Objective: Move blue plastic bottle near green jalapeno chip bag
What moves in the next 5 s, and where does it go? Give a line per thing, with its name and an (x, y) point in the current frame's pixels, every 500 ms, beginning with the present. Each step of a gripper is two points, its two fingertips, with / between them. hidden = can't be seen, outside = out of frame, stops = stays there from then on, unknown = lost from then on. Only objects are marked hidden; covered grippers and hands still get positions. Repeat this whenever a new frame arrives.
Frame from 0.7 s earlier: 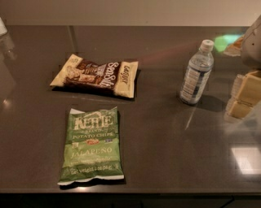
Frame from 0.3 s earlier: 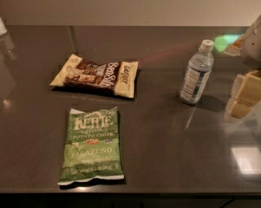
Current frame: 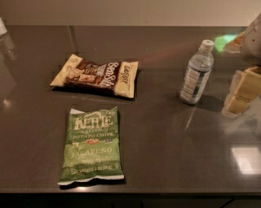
clear plastic bottle with blue label: (197, 74) (197, 74) (197, 74) (197, 74) (197, 74) (197, 74) (196, 74) (192, 74) (183, 73) (171, 79) (161, 88)
robot gripper: (227, 114)/(224, 49) (223, 102)/(225, 41) (221, 91)/(226, 36) (212, 87)/(218, 39) (205, 83)/(211, 45) (199, 79)/(204, 53) (195, 76)/(198, 58) (191, 74)/(193, 61) (184, 73)/(186, 59) (173, 78)/(175, 64) (163, 88)/(164, 72)

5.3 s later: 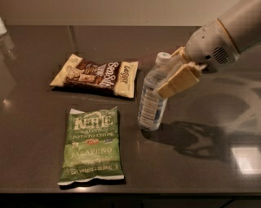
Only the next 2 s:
clear plastic bottle with blue label: (155, 94) (148, 101) (145, 107) (143, 109) (143, 110)
robot gripper: (156, 94)/(157, 78) (149, 102)/(150, 86) (145, 108)/(147, 92) (144, 111)/(145, 94) (143, 112)/(145, 95)

